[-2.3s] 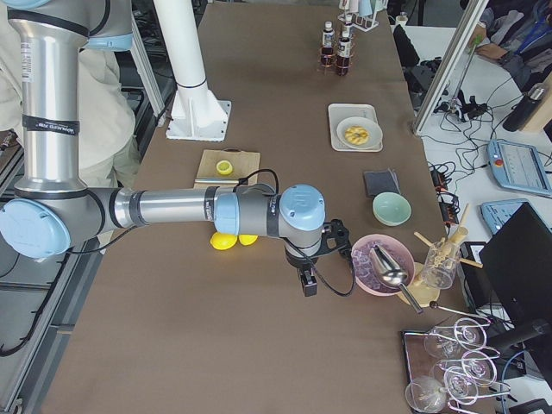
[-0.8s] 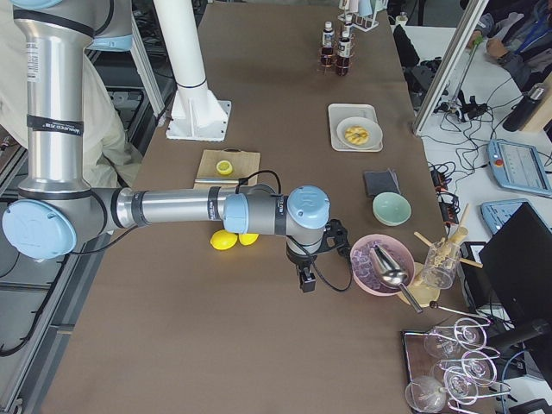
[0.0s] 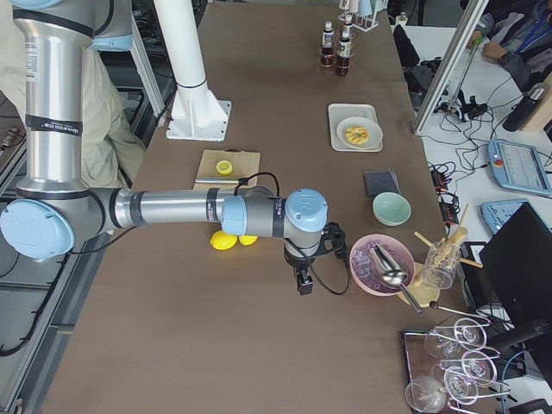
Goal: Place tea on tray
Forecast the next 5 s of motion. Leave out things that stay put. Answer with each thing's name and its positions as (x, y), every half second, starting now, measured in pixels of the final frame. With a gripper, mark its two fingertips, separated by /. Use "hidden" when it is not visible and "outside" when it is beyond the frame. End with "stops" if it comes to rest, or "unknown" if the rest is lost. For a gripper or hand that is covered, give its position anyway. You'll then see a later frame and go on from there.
robot's left gripper: outside outside outside outside outside outside (328, 7)/(327, 15) (329, 18)/(328, 26) (326, 24)/(325, 32) (325, 27)/(324, 34) (325, 29)/(325, 34)

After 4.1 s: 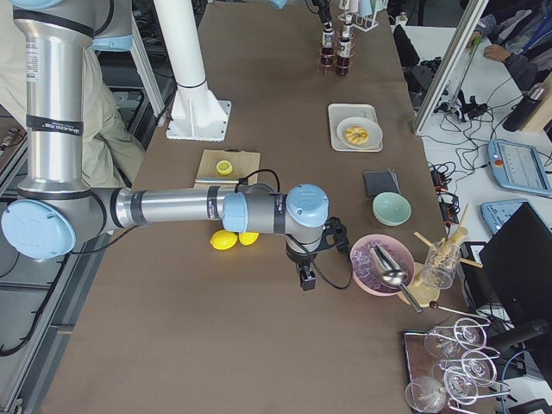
dark tea bottle with white cap: (328, 46) (328, 42) (328, 39) (329, 35) (329, 24) (325, 33) (316, 61) (306, 85) (297, 102) (294, 107) (294, 107)
robot's left gripper: (326, 25)/(324, 33) (325, 27)/(324, 34) (325, 31)/(325, 33) (327, 20)/(327, 22) (329, 4)/(328, 5) (324, 8)/(323, 10) (318, 36)/(317, 40) (305, 68)/(305, 71) (296, 86)/(296, 90) (294, 89)/(294, 93) (295, 79)/(293, 90)
robot's right gripper: (295, 255)/(304, 284) (296, 254)/(305, 283) (296, 252)/(305, 282) (297, 249)/(306, 278) (298, 247)/(307, 276) (298, 245)/(307, 274) (298, 244)/(307, 273) (298, 245)/(307, 273) (298, 245)/(307, 274) (298, 245)/(307, 273) (305, 234)/(315, 261)

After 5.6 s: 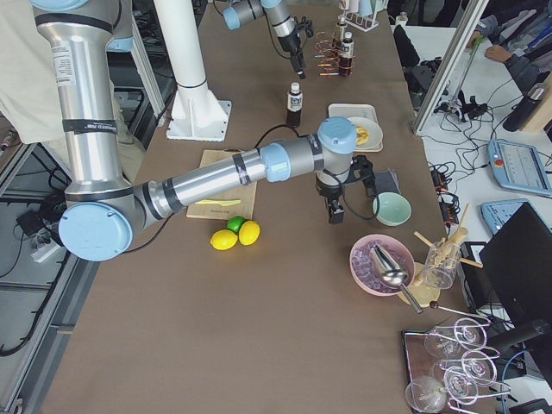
dark tea bottle with white cap: (294, 107) (294, 107) (294, 107) (294, 107) (294, 107) (295, 106) (300, 103) (305, 99) (321, 95) (339, 92) (350, 92)
robot's left gripper: (310, 56)/(309, 65) (324, 27)/(322, 35) (328, 15)/(325, 22) (326, 12)/(323, 19) (324, 11)/(321, 17) (322, 12)/(318, 18) (321, 12)/(318, 18) (318, 9)/(314, 15) outside/(307, 6) outside/(301, 3) outside/(299, 3)
robot's right gripper: (325, 149)/(330, 171) (306, 96)/(306, 114) (293, 76)/(293, 91) (289, 78)/(289, 90) (290, 82)/(290, 92) (292, 84)/(292, 92) (294, 87)/(294, 92) (301, 81)/(301, 86) (321, 70)/(321, 75) (344, 64)/(345, 69) (352, 71)/(353, 75)

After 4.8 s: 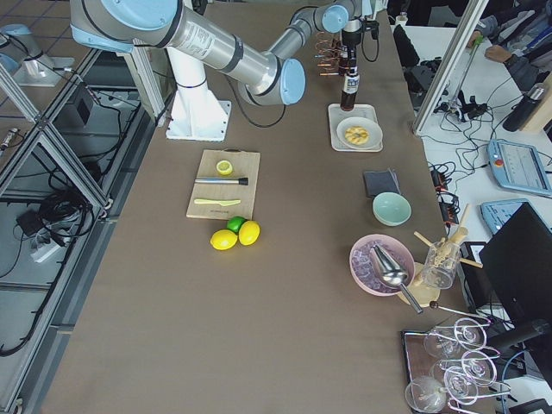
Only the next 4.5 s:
robot's left gripper: outside/(300, 3) outside/(299, 3) outside/(299, 3) outside/(300, 3) outside/(300, 4) outside/(300, 0) outside outside stops
robot's right gripper: (351, 69)/(351, 73) (353, 73)/(354, 78) (356, 76)/(356, 80) (357, 67)/(359, 79) (369, 82)/(373, 97) (374, 154)/(383, 173) (348, 238)/(359, 264) (311, 280)/(316, 311) (308, 284)/(312, 317) (311, 280)/(315, 312)

